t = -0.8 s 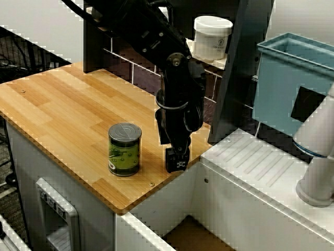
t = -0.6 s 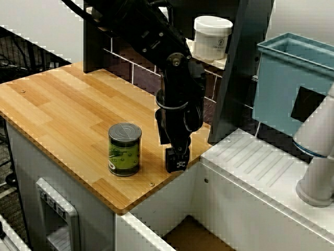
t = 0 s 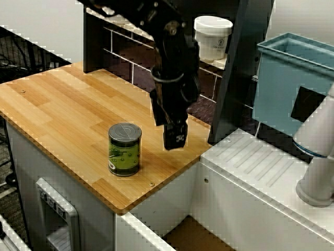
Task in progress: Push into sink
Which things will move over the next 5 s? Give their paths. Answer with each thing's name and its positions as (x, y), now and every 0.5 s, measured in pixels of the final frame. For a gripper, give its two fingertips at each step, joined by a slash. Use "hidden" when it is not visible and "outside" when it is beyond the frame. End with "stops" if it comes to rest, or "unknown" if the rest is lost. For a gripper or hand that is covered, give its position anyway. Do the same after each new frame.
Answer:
green-labeled tin can: (125, 150) (125, 150) (125, 150) (125, 150) (125, 150) (125, 150) (125, 150) (142, 153) (206, 203) hidden hidden
black robot gripper: (174, 147)/(162, 124) (141, 114)/(128, 94) (99, 88)/(85, 71) (60, 84)/(47, 67) (37, 95)/(27, 78) (50, 115)/(41, 96) (81, 131)/(70, 111) (111, 144)/(99, 122) (155, 165)/(142, 139) (187, 190)/(173, 161) (182, 191)/(169, 161)

